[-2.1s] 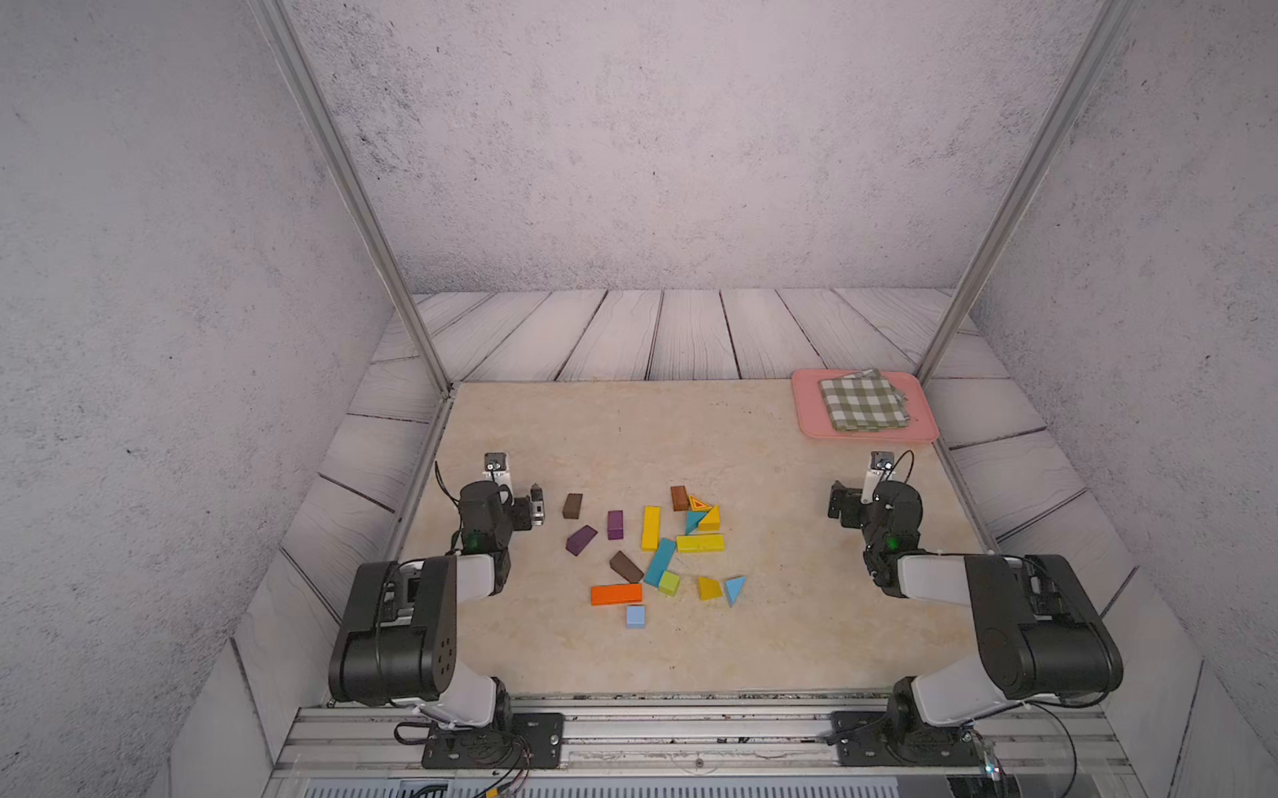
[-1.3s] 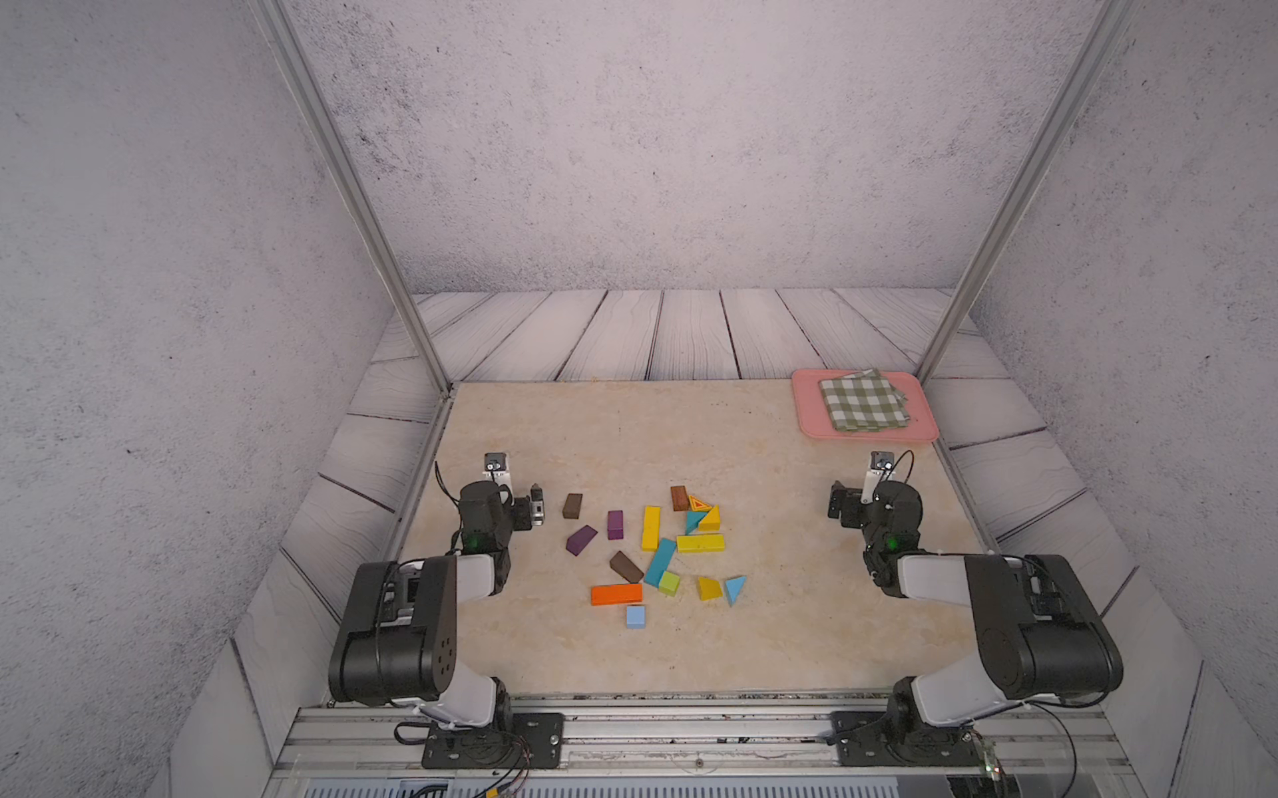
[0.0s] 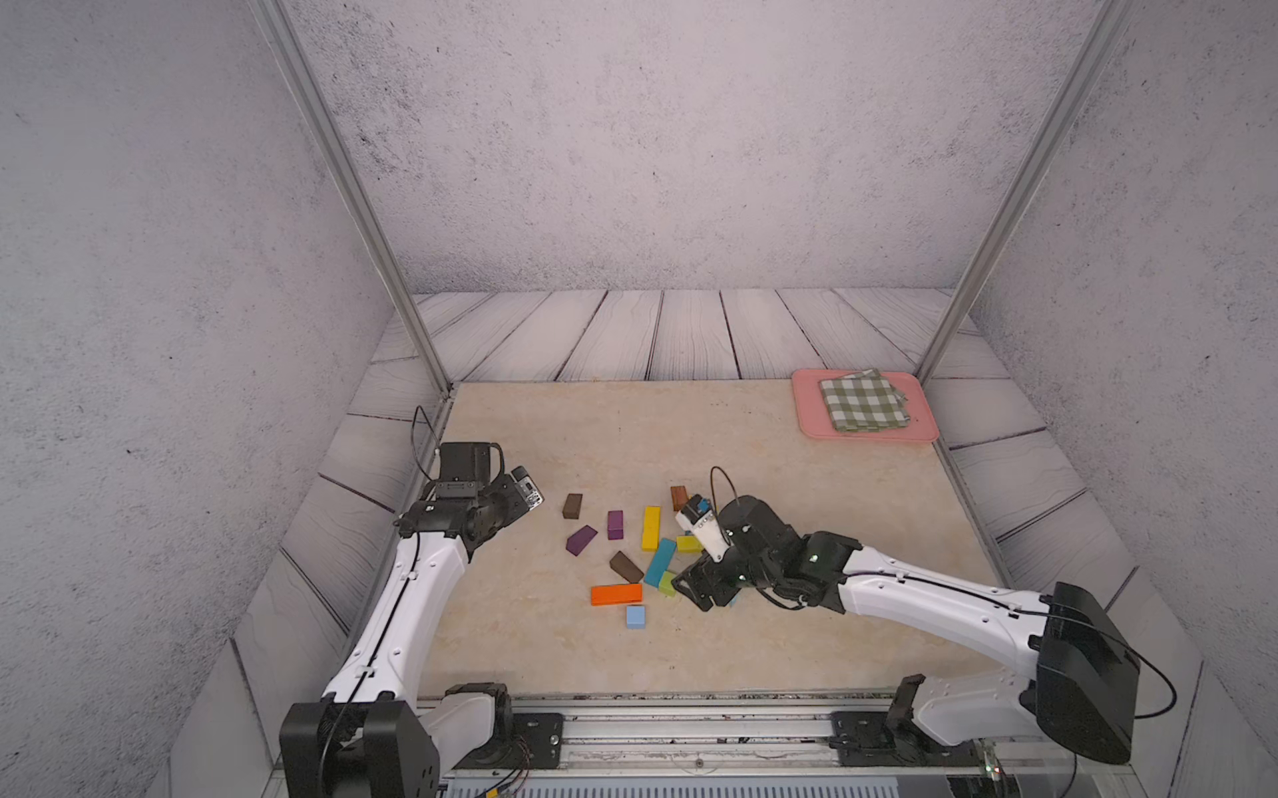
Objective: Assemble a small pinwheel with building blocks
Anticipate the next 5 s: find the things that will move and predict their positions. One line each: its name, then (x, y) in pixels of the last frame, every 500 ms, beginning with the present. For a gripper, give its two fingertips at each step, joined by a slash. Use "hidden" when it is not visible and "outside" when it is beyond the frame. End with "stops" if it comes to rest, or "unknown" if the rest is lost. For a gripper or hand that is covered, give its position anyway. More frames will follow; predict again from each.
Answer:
light blue cube: (635, 616) (635, 616) (635, 616) hidden hidden hidden hidden hidden hidden hidden (619, 499)
purple wedge block: (615, 525) (615, 525) (615, 525) (615, 525) (615, 525) (615, 525) (615, 525) (615, 525) (615, 529) (617, 542) (619, 551)
robot's left gripper: (490, 519)/(534, 488) (507, 529)/(552, 502) (507, 529)/(554, 504) (511, 521)/(556, 496) (513, 522)/(558, 497) (512, 523)/(557, 498) (517, 531)/(560, 504) stops
robot's right gripper: (674, 583)/(704, 555) (640, 643)/(667, 611) (633, 651)/(655, 619) (636, 640)/(655, 608) (626, 638)/(636, 612) (627, 632)/(633, 615) (635, 527)/(646, 515) (617, 498)/(629, 488) (616, 509)/(627, 499) (609, 520)/(639, 499) (618, 533)/(645, 514)

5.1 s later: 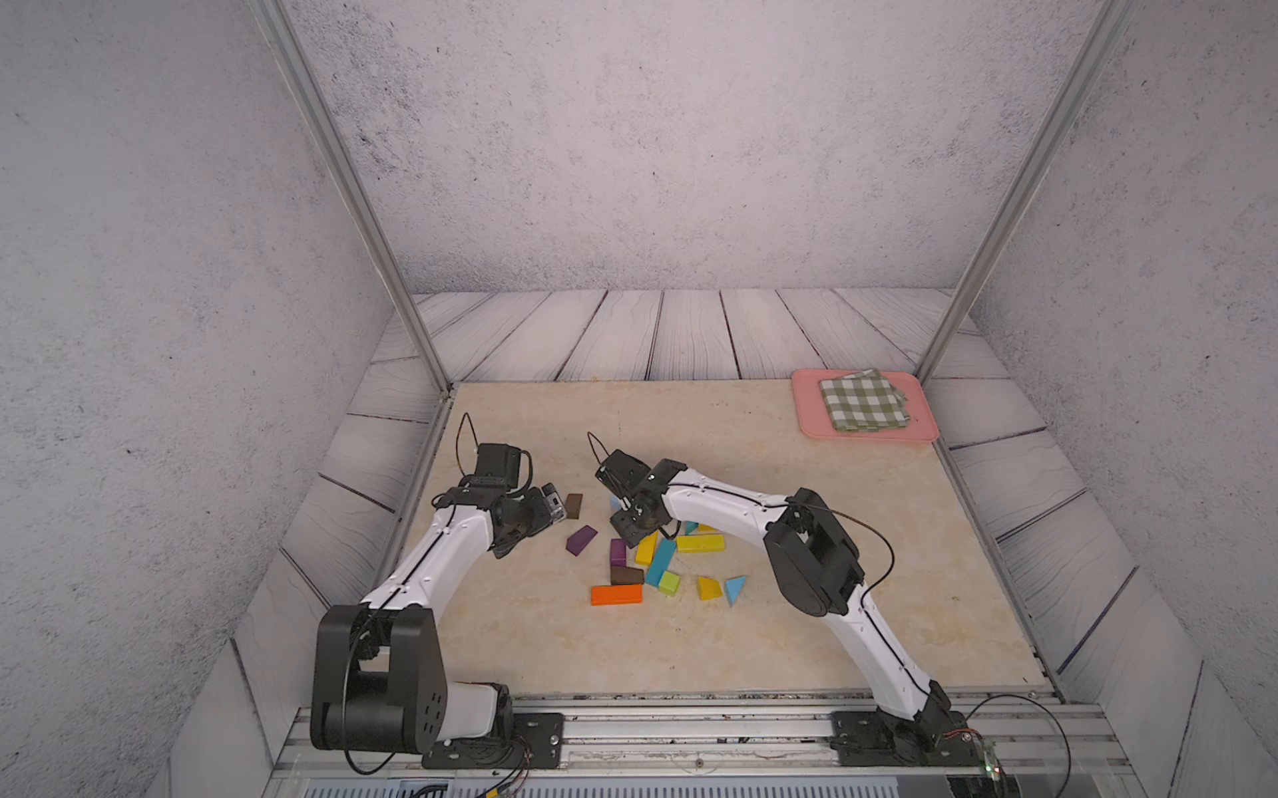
long yellow block: (649, 545) (681, 551) stops
teal triangular block: (693, 521) hidden hidden hidden (721, 509) stops
robot's left gripper: (520, 536)/(562, 510) (561, 502)/(605, 486) (603, 488)/(639, 489) (610, 497)/(635, 499) (612, 503)/(629, 502) (608, 502)/(624, 500) (597, 503)/(629, 498) (531, 501)/(570, 492) (537, 515)/(571, 507) (543, 519)/(571, 511) (545, 525)/(569, 518)
robot's right gripper: (628, 533)/(653, 514) (673, 537)/(702, 515) (697, 526)/(741, 504) (706, 533)/(750, 513) (711, 533)/(755, 514) (715, 537)/(759, 518) stops

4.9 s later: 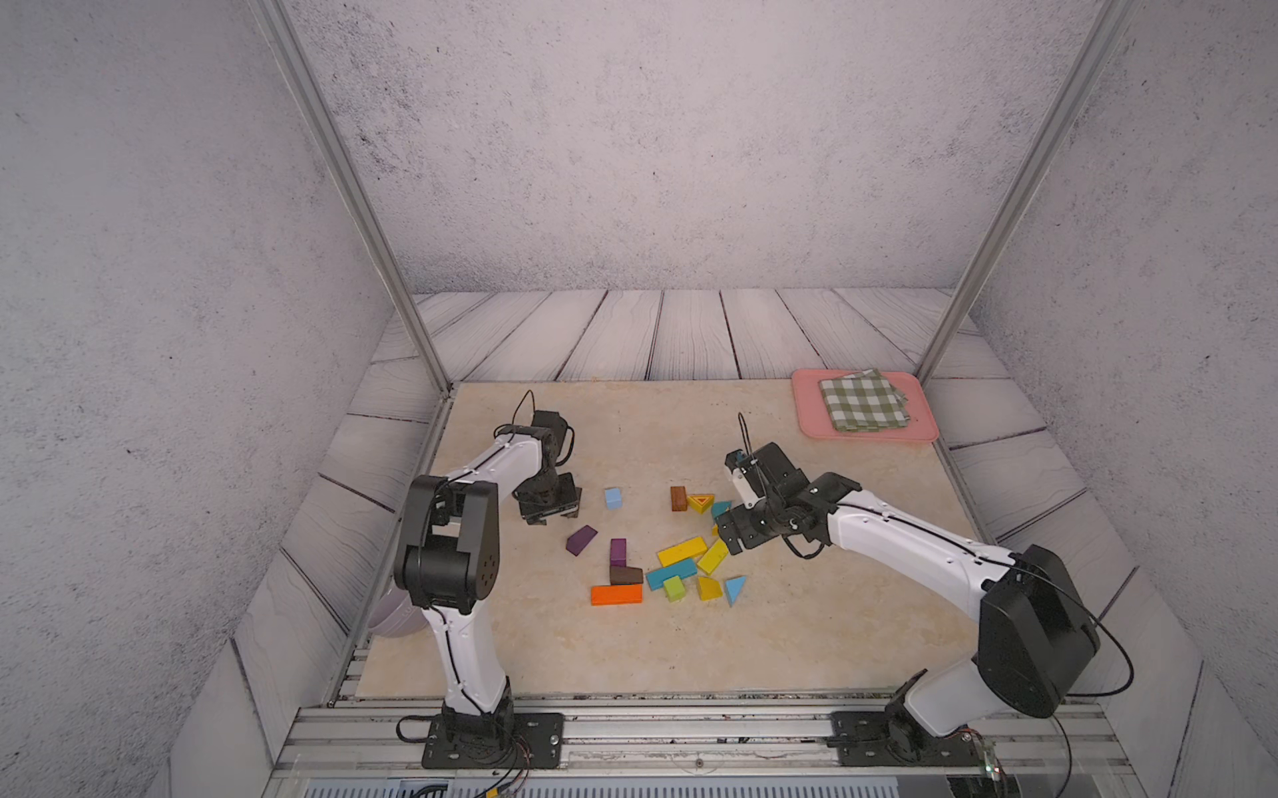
dark brown wedge block: (571, 505) (571, 501) (571, 499) (570, 493) (577, 469) (598, 462) (614, 459) (619, 458) stops
robot's left gripper: (546, 522)/(570, 515) (543, 517)/(574, 508) (557, 508)/(588, 500) (566, 511)/(581, 506) (579, 482)/(594, 474) (605, 480)/(614, 469) (623, 473)/(628, 459) (627, 473)/(629, 458) (635, 471)/(636, 456) stops
robot's right gripper: (722, 533)/(766, 512) (722, 534)/(766, 513) (721, 536)/(766, 516) (721, 536)/(764, 516) (700, 530)/(739, 512) (661, 518)/(690, 504) (624, 490)/(651, 476) (622, 473)/(647, 460) (617, 474)/(642, 460) (616, 468)/(637, 458) (617, 462)/(638, 452)

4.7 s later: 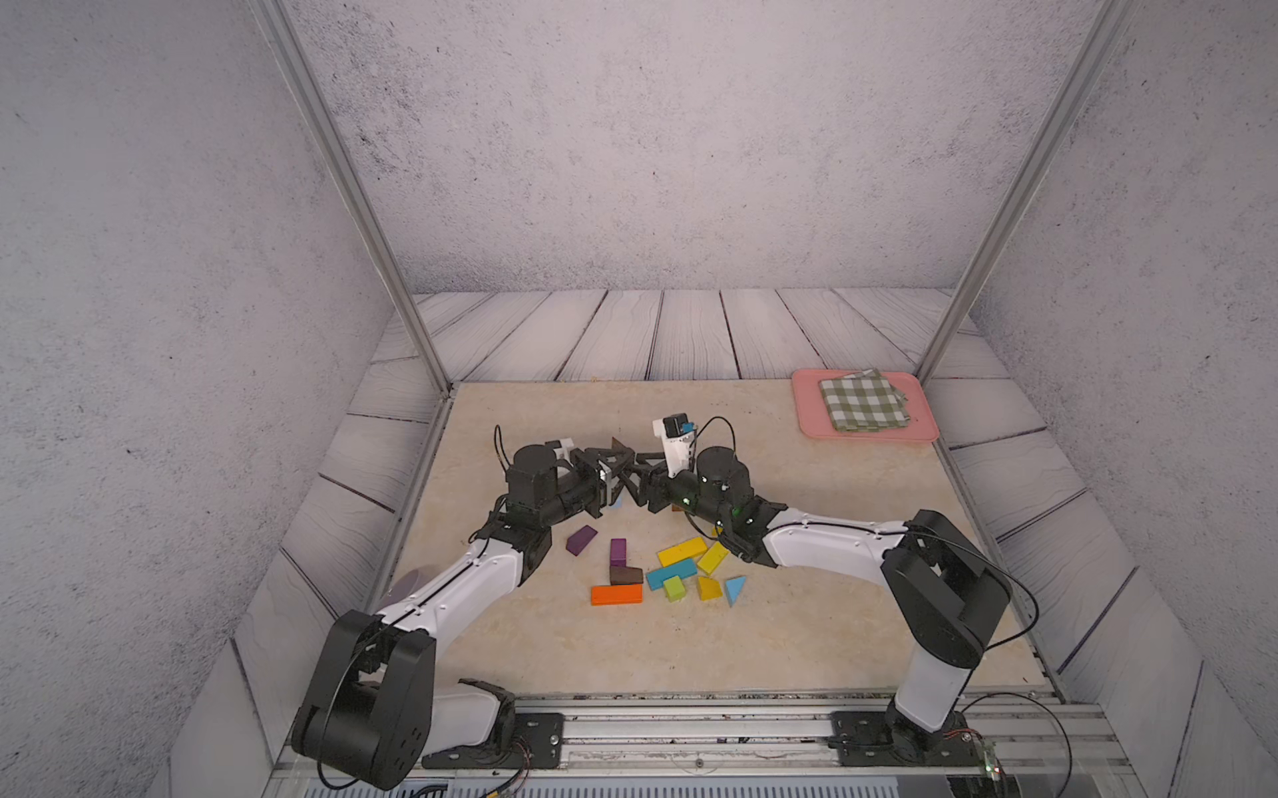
dark brown wedge block: (621, 453) (622, 452) (625, 453) (643, 470) (656, 501) (641, 515) stops
robot's left gripper: (632, 467)/(633, 451) (635, 463)/(635, 447) (638, 468)/(638, 451) (638, 488)/(639, 448) (549, 522)/(566, 480) (546, 536)/(567, 494) (541, 535)/(562, 493) stops
robot's right gripper: (617, 466)/(638, 457) (618, 462)/(634, 453) (624, 465)/(634, 458) (637, 477)/(647, 470) (647, 508)/(657, 501) (630, 525)/(641, 518) (631, 533)/(649, 523) (633, 533)/(649, 522) (641, 532)/(651, 524) (645, 529)/(654, 521) (644, 520)/(653, 512)

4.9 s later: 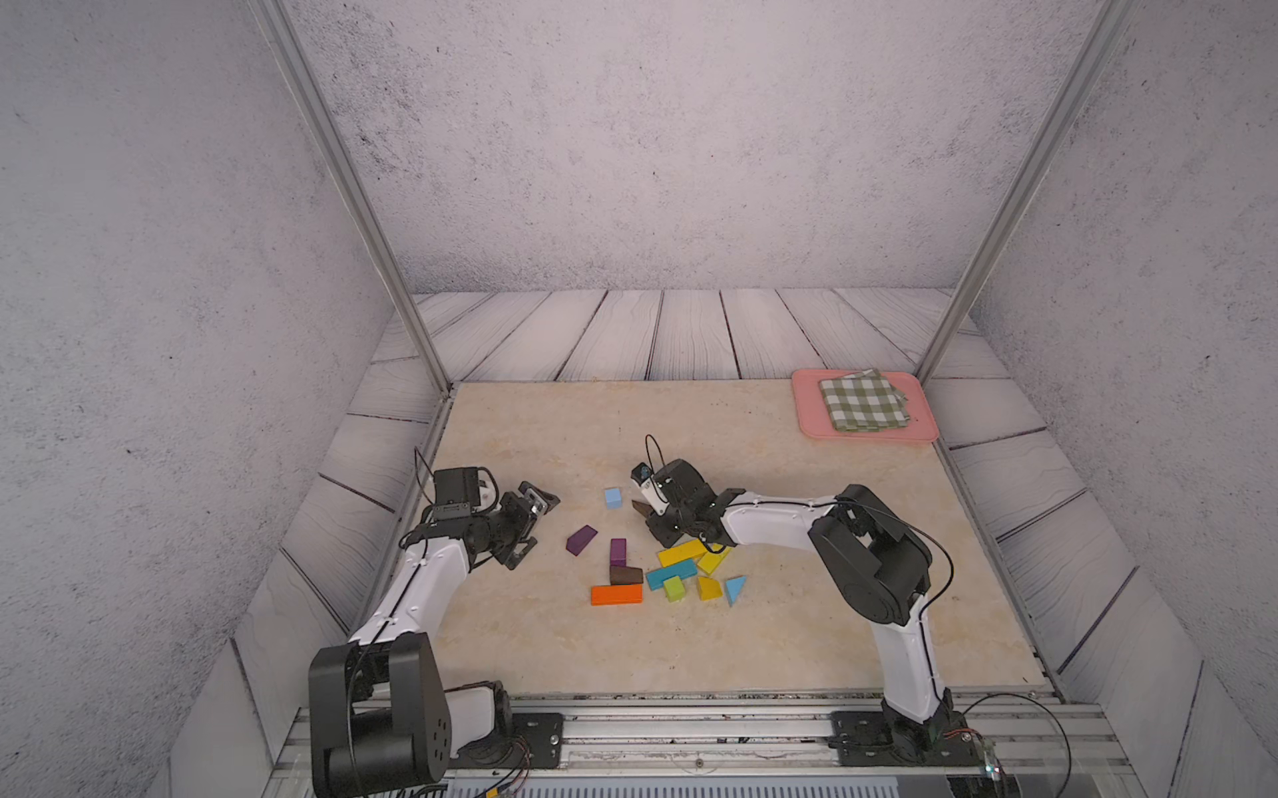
robot's left gripper: (535, 539)/(558, 499) (535, 541)/(558, 501) (535, 531)/(557, 491) (534, 532)/(557, 493) (532, 533)/(556, 494) (531, 535)/(556, 496) (530, 538)/(556, 499) (525, 541)/(560, 507) (559, 546)/(600, 535) stops
robot's right gripper: (648, 522)/(657, 514) (641, 519)/(649, 511) (642, 519)/(650, 510) (643, 518)/(651, 509) (644, 516)/(653, 508) (643, 516)/(651, 507) (640, 516)/(648, 507) (640, 523)/(659, 502) (683, 505)/(723, 477) (698, 529)/(737, 503) (701, 528)/(740, 503)

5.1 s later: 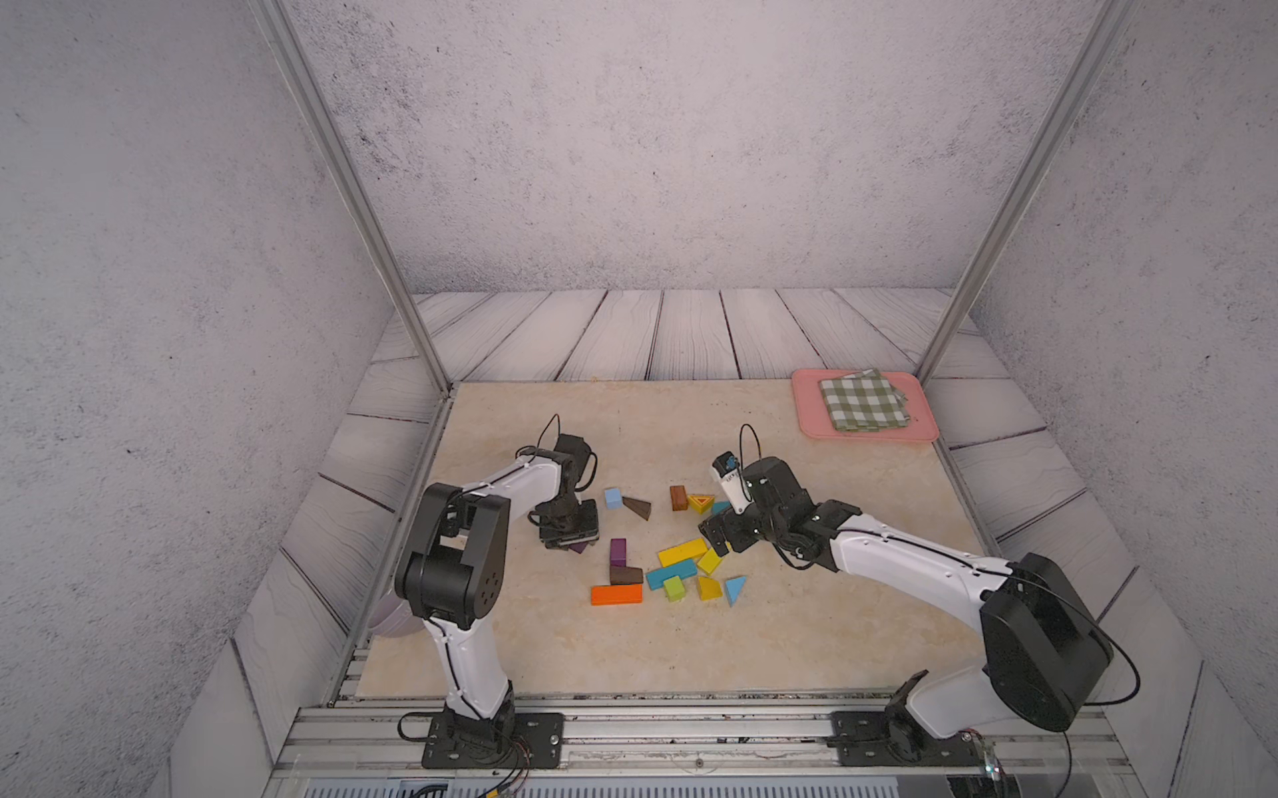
purple wedge block: (577, 539) (580, 537) (590, 526) (611, 504) (627, 483) (630, 480) (638, 472) (648, 467) (652, 472) stops
robot's left gripper: (569, 547)/(595, 543) (572, 543)/(598, 537) (580, 539)/(596, 535) (614, 499)/(624, 490) (627, 483)/(633, 472) (629, 488)/(635, 476) (623, 494)/(631, 476) (564, 499)/(583, 464) (560, 521)/(583, 486) stops
robot's right gripper: (701, 527)/(741, 503) (702, 531)/(741, 507) (693, 541)/(729, 516) (667, 527)/(699, 505) (636, 505)/(663, 491) (620, 494)/(640, 483) (624, 494)/(633, 489) (657, 466)/(659, 455) (661, 482)/(657, 471) (661, 488)/(656, 477) (665, 494)/(653, 460)

